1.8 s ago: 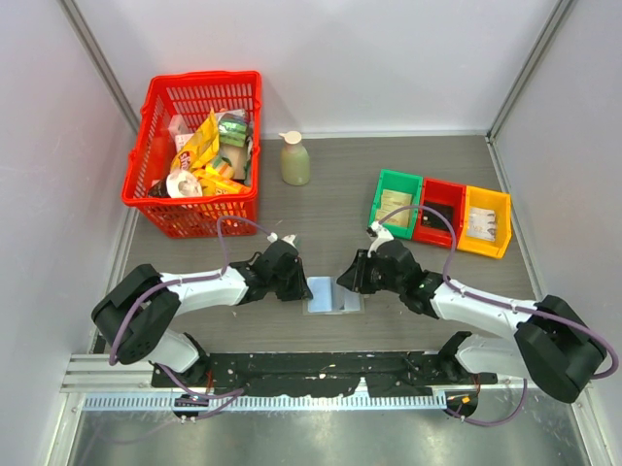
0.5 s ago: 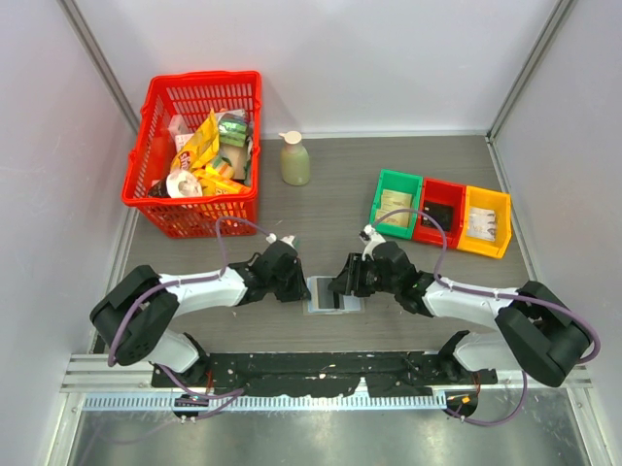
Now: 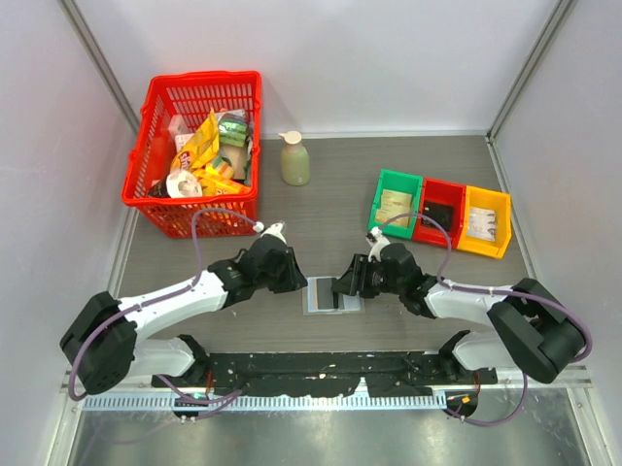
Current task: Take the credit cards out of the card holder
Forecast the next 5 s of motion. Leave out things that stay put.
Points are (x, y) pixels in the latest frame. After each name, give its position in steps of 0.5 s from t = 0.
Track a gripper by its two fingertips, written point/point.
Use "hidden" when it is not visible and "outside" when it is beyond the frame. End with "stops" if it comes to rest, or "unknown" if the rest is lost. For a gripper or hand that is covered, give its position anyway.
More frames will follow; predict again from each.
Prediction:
black credit card: (328, 293) (328, 293) (330, 293) (332, 292) (333, 293) (333, 293) (334, 293) (336, 293) (338, 293) (342, 292) (355, 282)
robot's left gripper: (302, 283)/(306, 283) (314, 294)/(315, 294) (314, 296)/(314, 296) (316, 295)/(316, 295) (314, 294)/(317, 294) (325, 291)/(326, 291) stops
robot's right gripper: (333, 288)/(342, 288) (332, 291)/(339, 293) (333, 294)/(335, 295) (340, 293)/(340, 293) (342, 294)/(342, 294) (342, 295)/(342, 295) (342, 292)/(343, 293) (342, 292)/(342, 292) (346, 292)/(347, 293) (346, 291)/(346, 291) (360, 281)/(360, 281)

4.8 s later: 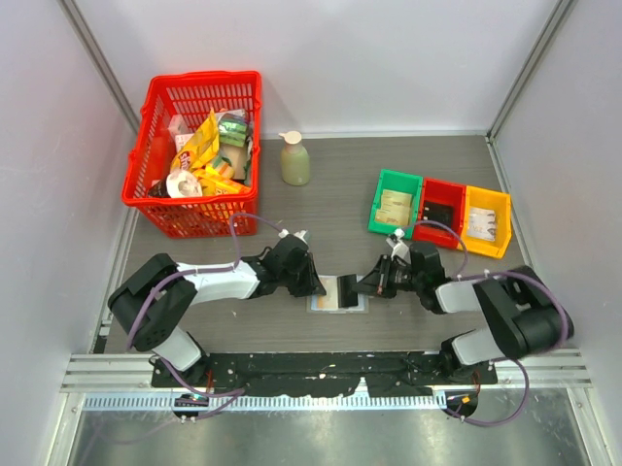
black credit card: (348, 290) (370, 263) (362, 245) hidden hidden hidden (333, 221) (337, 214) (362, 211) (422, 207) (437, 216)
robot's left gripper: (323, 291)/(323, 291) (317, 287)/(323, 285) (309, 233)/(334, 221) (316, 234)/(337, 217) (332, 225)/(333, 224) (324, 226)/(324, 226) (322, 214)/(322, 214) (324, 208)/(324, 208) (308, 212)/(320, 208) (255, 220)/(285, 222) (238, 245)/(270, 249)
robot's right gripper: (354, 288)/(354, 288) (376, 266)/(376, 266) (367, 246)/(367, 246) (347, 235)/(347, 235) (337, 239)/(339, 238) (337, 242)/(355, 229) (350, 236)/(363, 235) (343, 226)/(345, 226) (364, 217)/(364, 217) (425, 211)/(425, 211) (444, 220)/(444, 220)

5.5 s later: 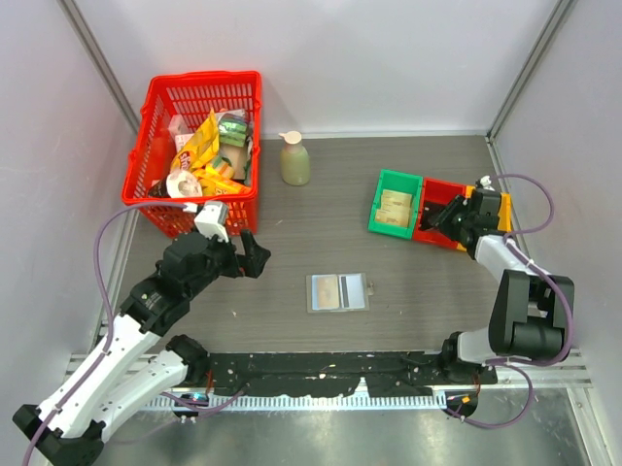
card holder with clear sleeves: (337, 292) (337, 292) (337, 292) hidden hidden (347, 287) (348, 287) (348, 287) (350, 286) (348, 290) (344, 294)
gold credit card: (328, 292) (328, 292) (328, 292) hidden hidden hidden hidden (338, 286) (339, 286) (335, 291) (332, 295)
robot's left gripper: (237, 246)/(269, 251) (256, 252)/(285, 253) (266, 265)/(295, 262) (258, 267)/(287, 262) (259, 268)/(288, 262) (269, 272)/(298, 267) (294, 284)/(311, 282) (317, 286)/(327, 285) (321, 284)/(323, 284) (317, 290)/(317, 290) (308, 285)/(320, 282)
robot's right gripper: (430, 220)/(437, 225) (431, 214)/(449, 223) (339, 263)/(358, 257) (314, 298)/(331, 286) (322, 301)/(336, 292) (342, 293)/(350, 289) (343, 291)/(358, 285) (339, 291)/(354, 286) (344, 285)/(347, 284) (346, 287)/(346, 287) (343, 291)/(343, 291)

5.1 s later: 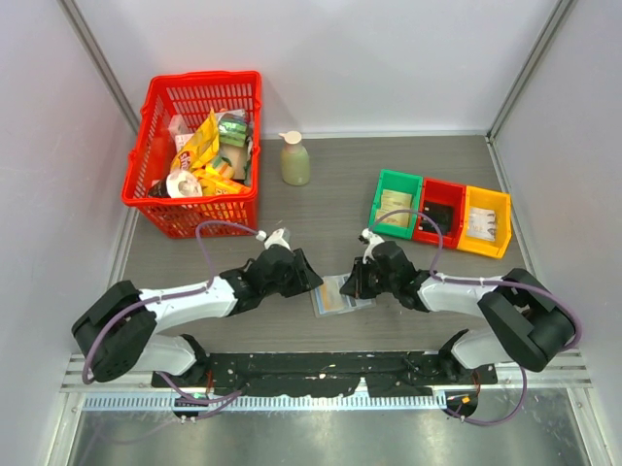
robot's left gripper: (309, 284)/(321, 280) (321, 288)/(330, 285) (331, 289)/(336, 287) (341, 280)/(341, 280) (363, 281)/(372, 279) (338, 263)/(350, 259) (320, 280)/(325, 279) (320, 291)/(320, 291) stops
robot's right gripper: (342, 291)/(342, 291) (342, 290)/(342, 290) (342, 290)/(342, 290) (351, 270)/(363, 269) (372, 261)/(386, 261) (360, 264)/(370, 264) (343, 278)/(350, 279) (339, 284)/(345, 285) (336, 284)/(339, 285) stops

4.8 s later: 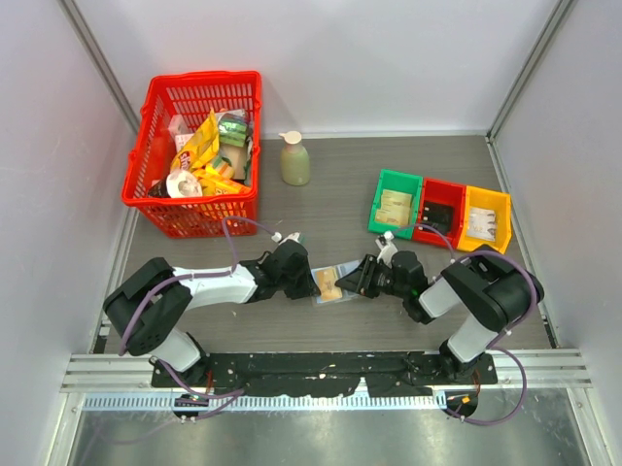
gold credit card: (328, 284) (328, 283) (331, 285) (333, 287) (336, 287) (340, 286) (340, 286) (357, 268) (366, 254) (361, 259) (360, 270)
robot's left gripper: (319, 293)/(319, 293) (318, 293)/(318, 293) (318, 293)/(318, 293) (317, 293)/(320, 292) (328, 286)/(329, 285) (328, 288)/(328, 288) (329, 288)/(329, 288) (318, 289)/(318, 289) (299, 246)/(326, 251) (326, 234)/(341, 262) (349, 256)/(351, 270)
robot's right gripper: (336, 284)/(340, 285) (336, 284)/(337, 284) (340, 287)/(340, 287) (346, 287)/(346, 287) (346, 289)/(346, 289) (349, 286)/(351, 287) (346, 288)/(347, 288) (361, 276)/(361, 276) (375, 249)/(375, 249) (367, 260)/(367, 260) (366, 270)/(366, 270)

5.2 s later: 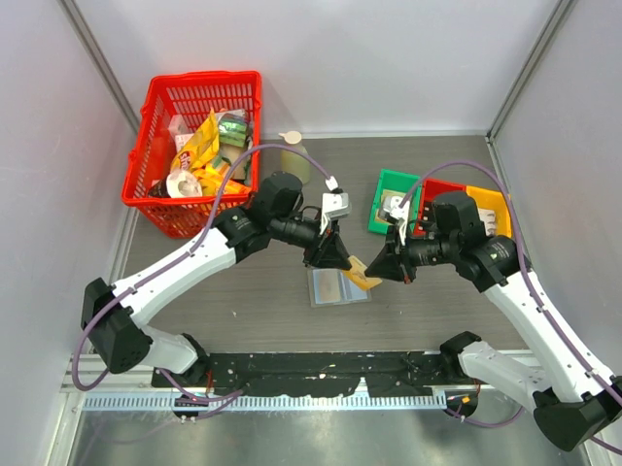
gold credit card: (361, 273) (358, 249) (372, 227) (387, 206) (396, 206) (395, 204) stops
robot's left gripper: (352, 264)/(352, 267) (350, 245)/(350, 245) (368, 210)/(369, 210) (387, 201)/(388, 201) (389, 209)/(405, 209) (350, 185)/(380, 186) (282, 235)/(312, 235) (253, 267)/(282, 264) (257, 272)/(285, 269) (269, 276)/(296, 273) (313, 277)/(322, 277)
robot's right gripper: (366, 271)/(366, 271) (376, 261)/(391, 243) (413, 241)/(442, 236) (427, 242)/(456, 243) (427, 241)/(456, 242) (404, 244)/(430, 242) (356, 267)/(378, 259) (324, 297)/(346, 284) (320, 297)/(338, 286) (334, 289)/(339, 287) (341, 290)/(344, 290)

